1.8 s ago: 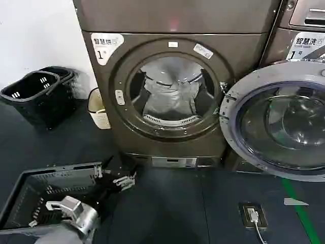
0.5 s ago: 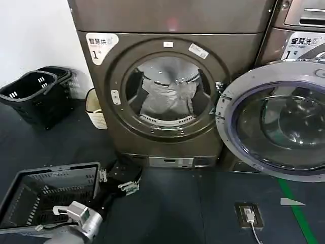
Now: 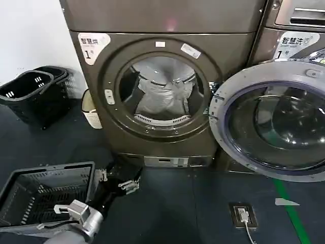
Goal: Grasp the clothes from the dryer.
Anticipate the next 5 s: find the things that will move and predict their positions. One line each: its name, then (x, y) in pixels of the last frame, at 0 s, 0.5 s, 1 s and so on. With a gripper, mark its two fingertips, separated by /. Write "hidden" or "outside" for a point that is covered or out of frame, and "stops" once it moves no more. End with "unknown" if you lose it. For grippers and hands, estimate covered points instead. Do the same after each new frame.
grey garment: (164, 99) (158, 99) (152, 99) (149, 99) (148, 100) (147, 103) (146, 109) (145, 114) (144, 120) (142, 128) (141, 139)

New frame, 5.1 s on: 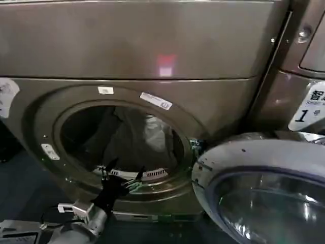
grey garment: (140, 141) (138, 153) (139, 155) (139, 156) (139, 156) (139, 156) (139, 156) (139, 156) (138, 156) (137, 157) (136, 157)
robot's left gripper: (122, 165)/(141, 171) (119, 156)/(138, 166) (134, 130)/(142, 145) (150, 130)/(150, 146) (157, 134)/(155, 148) (153, 140)/(152, 154) (141, 142)/(140, 155) (138, 149)/(137, 162) (138, 153)/(137, 165) (136, 157)/(136, 169) (131, 162)/(131, 164)

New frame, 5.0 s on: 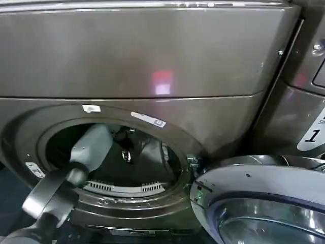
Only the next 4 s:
grey garment: (136, 157) (136, 156) (137, 156) (140, 155) (143, 155) (147, 147) (151, 141) (146, 145) (143, 151)
robot's left gripper: (131, 162)/(131, 164) (129, 160)/(129, 160) (131, 158)/(131, 158) (131, 158)/(131, 158) (146, 139)/(146, 139) (158, 124)/(158, 124) (160, 106)/(160, 106) (145, 110)/(145, 110) (129, 124)/(129, 124)

